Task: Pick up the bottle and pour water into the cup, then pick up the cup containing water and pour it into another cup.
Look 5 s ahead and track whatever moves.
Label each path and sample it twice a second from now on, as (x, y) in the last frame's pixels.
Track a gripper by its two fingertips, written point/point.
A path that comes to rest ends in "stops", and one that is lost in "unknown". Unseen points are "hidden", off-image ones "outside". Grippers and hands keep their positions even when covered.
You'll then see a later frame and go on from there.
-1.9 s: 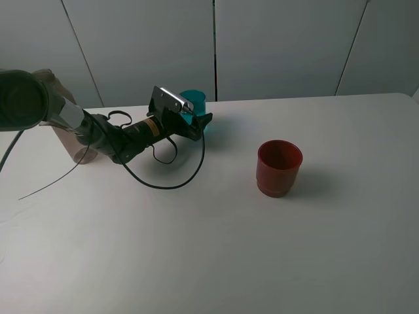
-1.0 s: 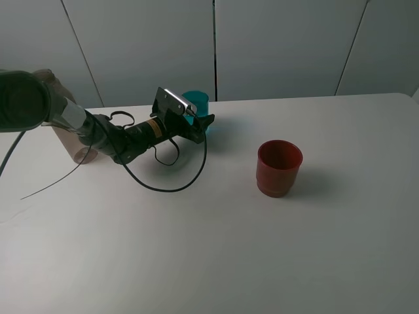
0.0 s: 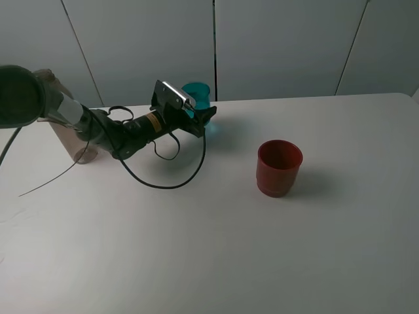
teal translucent cup: (197, 106) (201, 76) (212, 66) (217, 73) (225, 81) (236, 91) (246, 100) (251, 109) (251, 112) (253, 118) (253, 119)
black robot gripper: (216, 109)/(194, 95) (221, 84)/(199, 68) (232, 78)/(212, 55) (237, 90)/(222, 61) (244, 103)/(233, 70) (252, 115)/(244, 80) (258, 125)/(253, 89) (261, 133)/(258, 97) (260, 137)/(259, 100) (260, 142)/(261, 105) (259, 143)/(262, 107)

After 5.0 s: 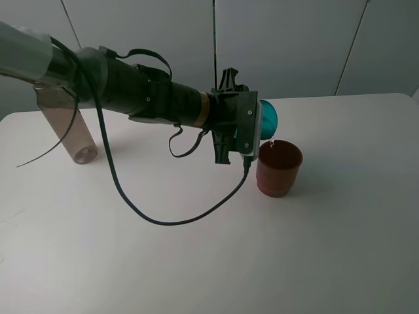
teal translucent cup: (253, 119) (251, 122) (252, 125) (252, 124) (252, 123) (249, 123) (255, 120) (261, 120) (262, 119) (261, 115) (264, 113)
black robot gripper: (259, 143)/(262, 107) (256, 146)/(260, 110) (255, 149)/(262, 113) (255, 148)/(263, 112) (255, 147)/(264, 111) (250, 147)/(262, 112) (254, 144)/(268, 109) (258, 145)/(275, 111) (256, 144)/(277, 111) (254, 139)/(276, 108) (254, 137)/(280, 107)

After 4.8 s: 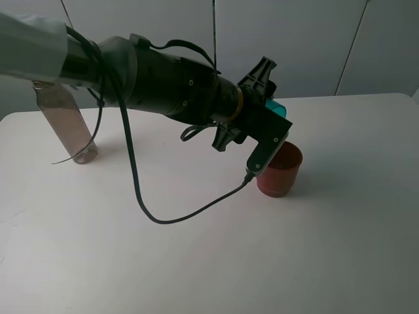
teal translucent cup: (263, 114) (267, 111) (271, 110) (273, 110) (257, 92) (232, 90) (210, 95) (205, 111) (203, 115) stops
black robot gripper: (253, 137)/(278, 107) (256, 135)/(283, 108) (258, 134)/(287, 108) (268, 136)/(285, 103) (263, 116)/(261, 83) (245, 104)/(230, 81) (228, 100)/(205, 86) (223, 113)/(198, 103) (216, 118)/(191, 108) (210, 121)/(183, 109) (203, 124)/(176, 111)

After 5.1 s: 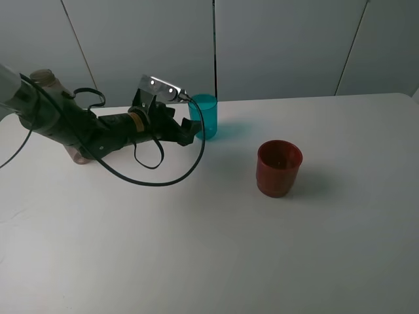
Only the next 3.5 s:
black robot gripper: (201, 125)/(174, 112) (153, 84)/(123, 64) (124, 60)/(92, 36) outside outside outside outside outside

